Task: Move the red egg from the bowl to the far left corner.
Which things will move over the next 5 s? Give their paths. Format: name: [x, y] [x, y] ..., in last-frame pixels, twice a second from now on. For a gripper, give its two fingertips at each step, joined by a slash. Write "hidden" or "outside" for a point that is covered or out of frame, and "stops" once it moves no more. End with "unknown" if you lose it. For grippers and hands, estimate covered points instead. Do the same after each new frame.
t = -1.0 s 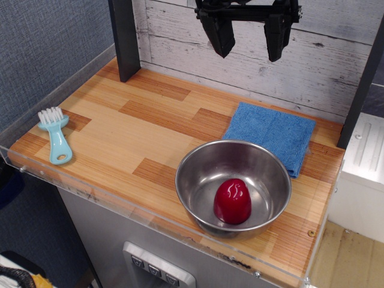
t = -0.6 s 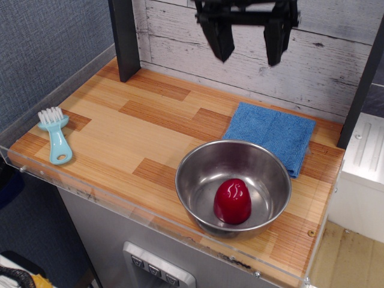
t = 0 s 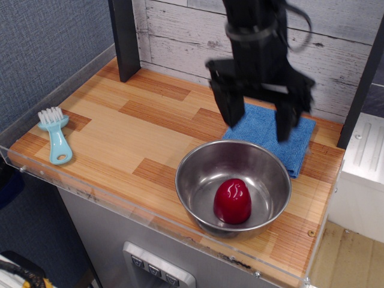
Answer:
red egg: [232, 202] [232, 202] [232, 202] [232, 202] [236, 202] [239, 201] [234, 190] [234, 148] [214, 95] [185, 85] [156, 75]
black robot gripper: [232, 127]/[283, 142] [220, 171]/[271, 190] [198, 179]/[248, 198] [201, 198]/[249, 218] [208, 209]/[252, 227] [214, 215]/[253, 231] [208, 205]/[248, 221] [208, 166]/[252, 178] [188, 113]/[233, 122] [162, 104]/[204, 109] [136, 94]/[174, 96]

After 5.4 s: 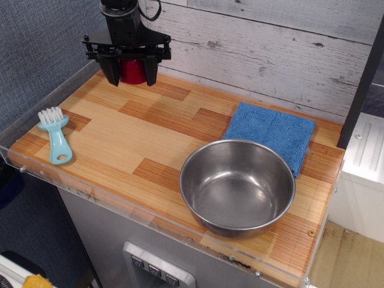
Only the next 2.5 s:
red egg: [133, 67] [138, 82] [143, 90] [142, 90] stops
black robot gripper: [116, 86]/[151, 85] [121, 100]/[154, 99] [128, 109]/[160, 107] [123, 99]/[157, 96] [118, 89]/[155, 85] [114, 82]/[153, 76]

